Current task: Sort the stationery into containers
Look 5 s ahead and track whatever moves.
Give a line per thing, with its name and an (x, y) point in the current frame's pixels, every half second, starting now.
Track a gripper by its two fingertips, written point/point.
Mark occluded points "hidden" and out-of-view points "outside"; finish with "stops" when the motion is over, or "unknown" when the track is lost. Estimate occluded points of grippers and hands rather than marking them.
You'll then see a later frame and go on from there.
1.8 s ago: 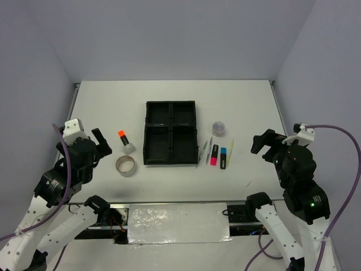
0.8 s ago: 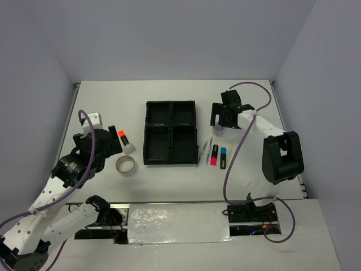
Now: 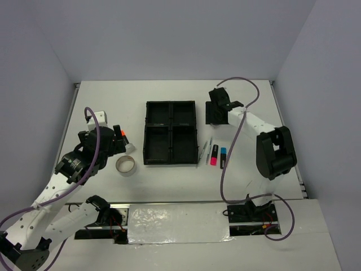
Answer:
small clear jar of clips: (215, 120) (191, 113) (182, 125) (183, 142) stops
large tape roll: (126, 165) (126, 165) (126, 165) (126, 165) (126, 165) (126, 165) (127, 165) (135, 153) (150, 128) (154, 135) (157, 141)
robot's left gripper: (99, 144)/(120, 141) (98, 144)/(120, 140) (99, 144)/(121, 141) (99, 145)/(121, 141) (101, 148)/(122, 143) (113, 163)/(125, 156) (117, 169)/(120, 167) (120, 158)/(120, 158) (141, 129)/(141, 129) (146, 134)/(147, 134) (139, 134)/(156, 131)
robot's right gripper: (209, 122)/(222, 122) (178, 100)/(191, 97) (180, 131)/(192, 128) (176, 138)/(192, 134) (176, 132)/(195, 127) (188, 138)/(208, 133) (187, 142)/(206, 137) (189, 140)/(208, 134) (190, 139)/(210, 133) (194, 138)/(214, 133) (193, 139)/(213, 134)

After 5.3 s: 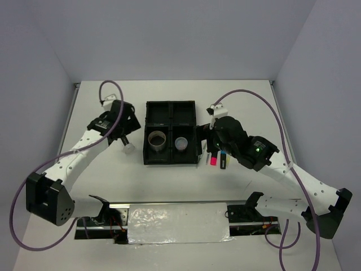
small clear tape roll: (129, 148) (129, 148) (129, 148) (130, 147) (136, 145) (151, 145) (153, 145) (152, 144) (153, 138) (154, 136) (156, 138)
robot's left gripper: (116, 134)/(134, 125) (112, 150)/(127, 139) (119, 152)/(133, 142) (123, 153)/(132, 146) (131, 144)/(139, 137) (152, 148)/(155, 141) (154, 149)/(156, 142) (154, 150)/(156, 142) (119, 124)/(133, 112) (99, 139)/(120, 134) (102, 147)/(122, 143)
robot's right gripper: (192, 143)/(212, 137) (190, 150)/(209, 143) (189, 153)/(207, 145) (189, 154)/(206, 146) (174, 158)/(188, 149) (155, 150)/(163, 139) (152, 150)/(156, 140) (153, 147)/(154, 144) (152, 139)/(155, 137) (154, 137)/(157, 136) (155, 137)/(158, 136)

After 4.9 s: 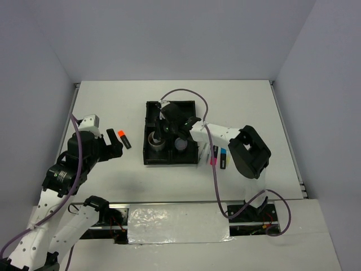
orange-capped highlighter: (124, 139) (124, 139) (124, 139) (124, 139) (121, 140) (120, 140) (151, 91) (156, 98) (161, 117) stops
robot's left gripper: (102, 147)/(122, 144) (101, 145)/(122, 142) (107, 148)/(126, 141) (112, 142)/(126, 133) (116, 141)/(125, 135) (116, 138)/(121, 135) (147, 87)/(152, 86) (151, 96)/(160, 95) (146, 100)/(160, 97) (124, 123)/(143, 120) (120, 139)/(139, 139)
robot's right gripper: (155, 137)/(158, 136) (151, 137)/(162, 134) (166, 118)/(184, 113) (195, 139)/(214, 134) (203, 144)/(221, 138) (203, 144)/(222, 139) (203, 147)/(222, 142) (203, 150)/(222, 146) (208, 148)/(227, 147) (216, 151)/(228, 152) (217, 153)/(228, 154)

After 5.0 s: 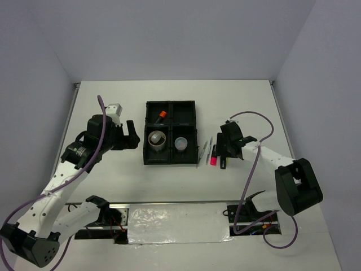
blue-capped highlighter: (223, 158) (222, 159) (222, 159) (222, 158) (194, 128) (164, 103) (158, 106) (156, 114) stops
robot's left gripper: (120, 139)/(139, 139) (122, 139)/(141, 139) (122, 139)/(141, 140) (122, 139)/(141, 140) (113, 138)/(133, 136) (99, 138)/(119, 133) (101, 138)/(121, 134) stops
robot's right gripper: (217, 153)/(228, 154) (218, 155)/(225, 155) (218, 155)/(225, 156) (219, 155)/(225, 156) (203, 126)/(209, 126) (159, 100)/(164, 100) (152, 97)/(161, 97) (173, 105)/(187, 105) (209, 144)/(218, 146) (212, 151)/(220, 152) (211, 154)/(218, 155)

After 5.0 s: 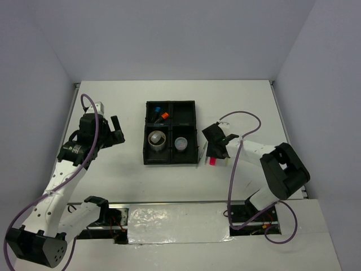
pink-capped highlighter: (214, 155) (195, 133) (176, 112) (160, 111) (159, 115) stops
yellow pen: (230, 153) (230, 153) (230, 153) (230, 153) (230, 153) (230, 153) (230, 153) (227, 150) (190, 107) (183, 110) (184, 111)
robot's right gripper: (211, 154)/(218, 155) (212, 152)/(217, 153) (176, 113)/(182, 113) (152, 102)/(161, 102) (166, 106)/(185, 107) (222, 143)/(240, 148) (228, 154)/(236, 157) (227, 149)/(228, 149) (186, 110)/(187, 110) (183, 111)/(184, 111) (182, 108)/(186, 110)

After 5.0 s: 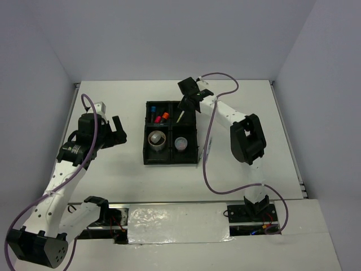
pale blue pen: (208, 151) (208, 151) (208, 151) (208, 151) (208, 148) (194, 124) (184, 113) (183, 114) (185, 114) (186, 115) (187, 117)
robot's right gripper: (182, 108)/(186, 110) (189, 110)/(196, 112) (208, 140)/(215, 142) (208, 147)/(214, 148) (212, 150)/(213, 151) (193, 121)/(195, 121) (179, 100)/(181, 101) (181, 102)/(187, 105) (205, 127)/(210, 129) (204, 138)/(209, 141) (200, 151)/(204, 153)

